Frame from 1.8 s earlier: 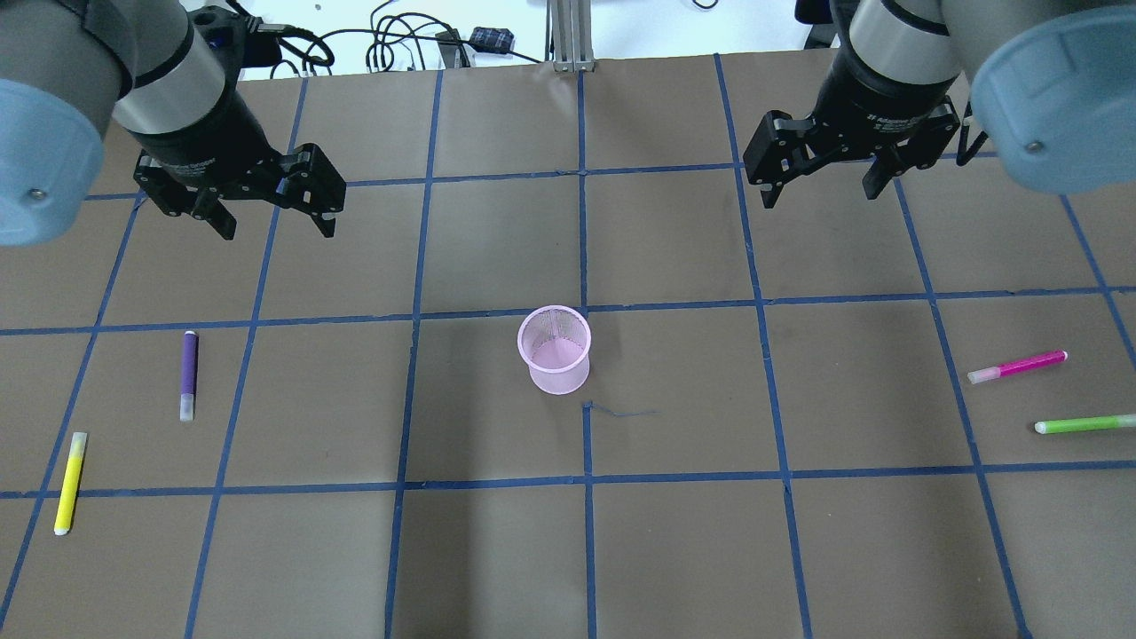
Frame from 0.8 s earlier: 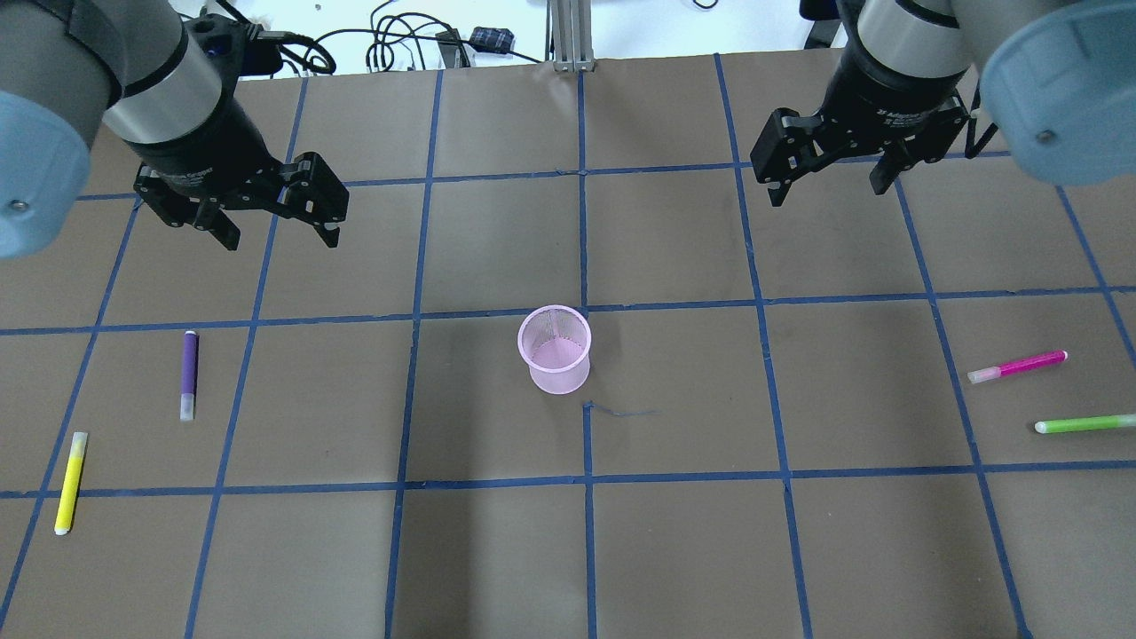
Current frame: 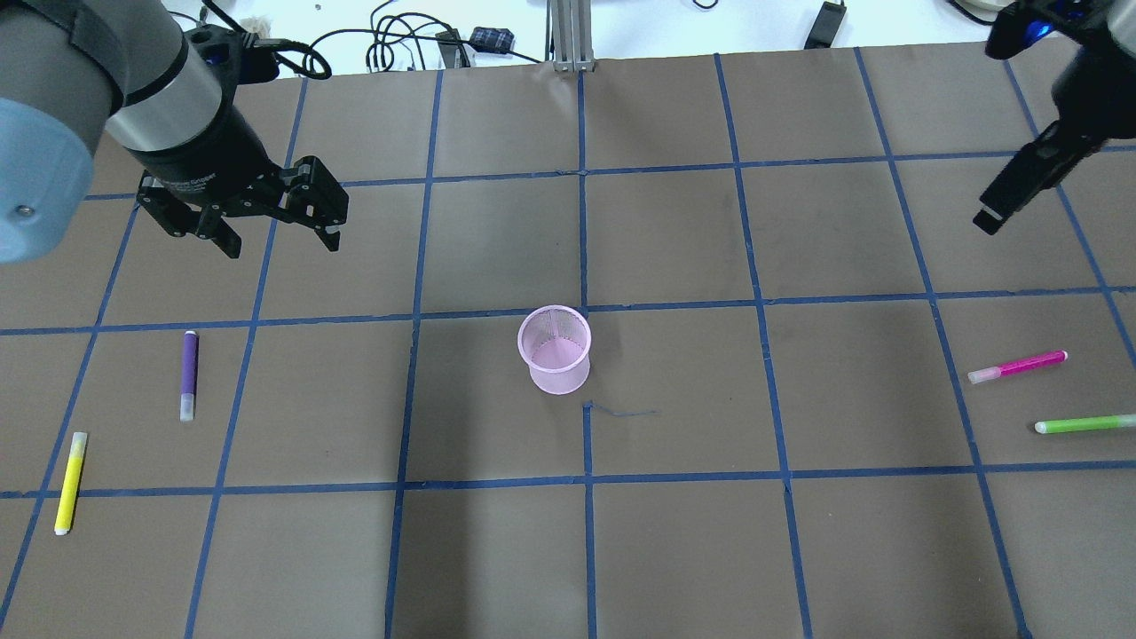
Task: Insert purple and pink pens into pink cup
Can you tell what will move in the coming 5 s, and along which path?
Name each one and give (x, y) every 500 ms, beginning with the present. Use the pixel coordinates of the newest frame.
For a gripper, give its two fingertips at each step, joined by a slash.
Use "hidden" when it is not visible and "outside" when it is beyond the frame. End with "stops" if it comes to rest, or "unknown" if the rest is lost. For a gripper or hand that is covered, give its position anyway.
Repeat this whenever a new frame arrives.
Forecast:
pink pen: (1017, 367) (1017, 367) (1017, 367) (1017, 367) (1017, 367) (1017, 367) (1017, 367) (1017, 367) (1018, 367) (1035, 345) (1021, 309)
robot's left gripper: (244, 251)/(334, 244) (243, 250)/(333, 243) (240, 248)/(330, 241) (194, 247)/(283, 233) (108, 263)/(194, 236) (108, 301)/(184, 275) (117, 322)/(187, 302) (129, 338)/(193, 319) (144, 342)/(204, 323) (166, 343)/(204, 330) (180, 345)/(199, 339)
robot's right gripper: (978, 225)/(1040, 181) (1099, 299)/(1119, 244) (1104, 339)/(1097, 277) (1094, 364)/(1074, 301) (1081, 380)/(1050, 318) (1060, 392)/(1025, 331) (1053, 396)/(1018, 338) (1050, 388)/(1021, 340) (1041, 377)/(1027, 354) (1061, 352)/(1054, 339) (1053, 313)/(1047, 300)

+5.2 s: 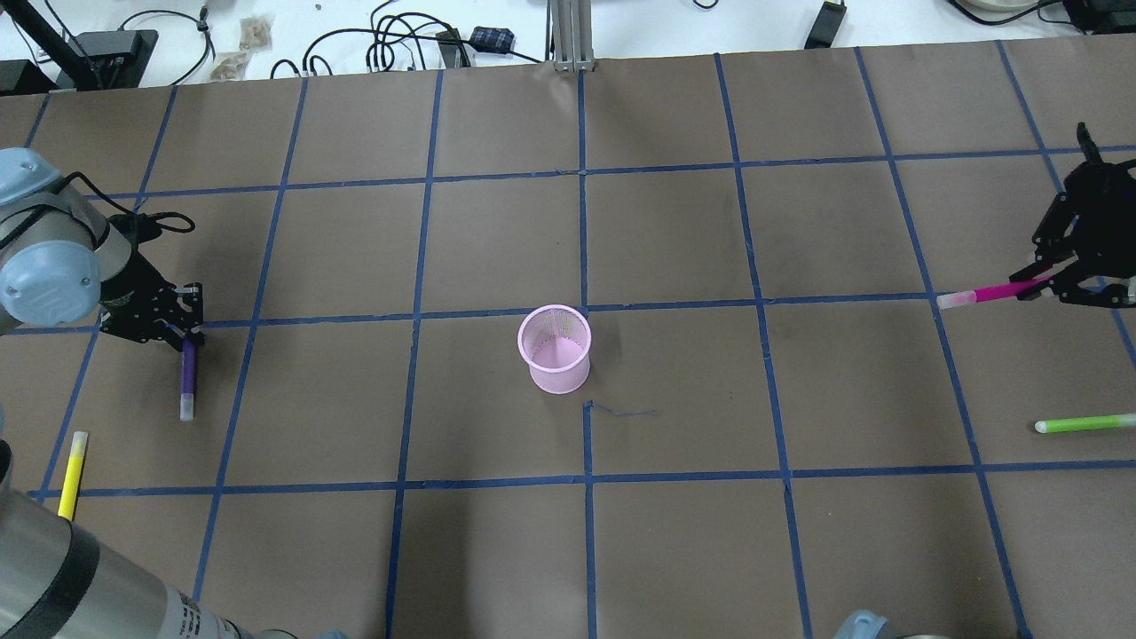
pink pen: (998, 291) (890, 273) (803, 267) (662, 282) hidden hidden (564, 350) stops
purple pen: (188, 375) (190, 371) (184, 358) (187, 308) (188, 292) (188, 293) (189, 290) (221, 242) (372, 207) (493, 234) (538, 266)
robot's left gripper: (182, 347)/(201, 340) (184, 345)/(195, 341) (165, 308)/(177, 304) (174, 261)/(186, 257) (180, 258)/(192, 255) (180, 258)/(192, 255) (181, 253)/(193, 250) (212, 199)/(224, 197) (354, 156)/(367, 153) (483, 187)/(496, 182) (517, 228)/(530, 223)
robot's right gripper: (1025, 296)/(1020, 282) (923, 275)/(919, 261) (769, 279)/(769, 265) (651, 294)/(654, 281) (598, 314)/(599, 300) (584, 339)/(585, 325) (593, 322)/(601, 264) (657, 241)/(686, 172) (738, 212)/(793, 157) (760, 190)/(849, 171) (765, 191)/(861, 177)

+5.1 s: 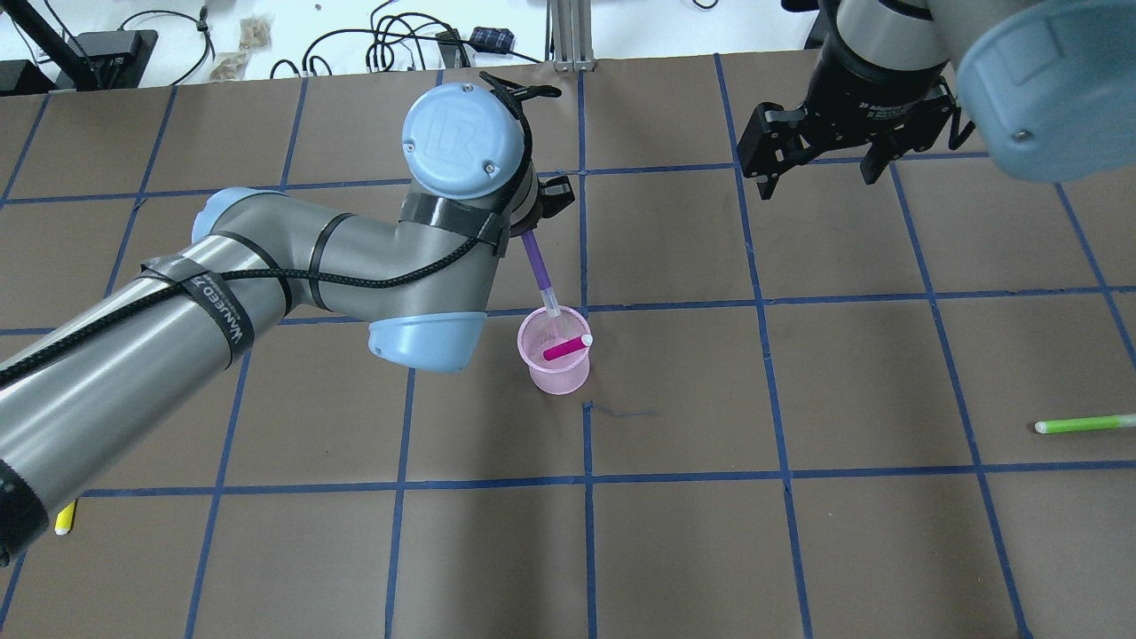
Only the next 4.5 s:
purple pen: (540, 270) (540, 296) (550, 316) (548, 328) stops
robot's left gripper: (517, 231)/(530, 227) (519, 248)/(532, 245) (530, 268)/(543, 264) (527, 281)/(545, 277) (506, 286)/(569, 270) (466, 250)/(535, 232) (337, 198)/(414, 190) (246, 214)/(330, 211) (251, 219)/(336, 213) (247, 224)/(332, 217)

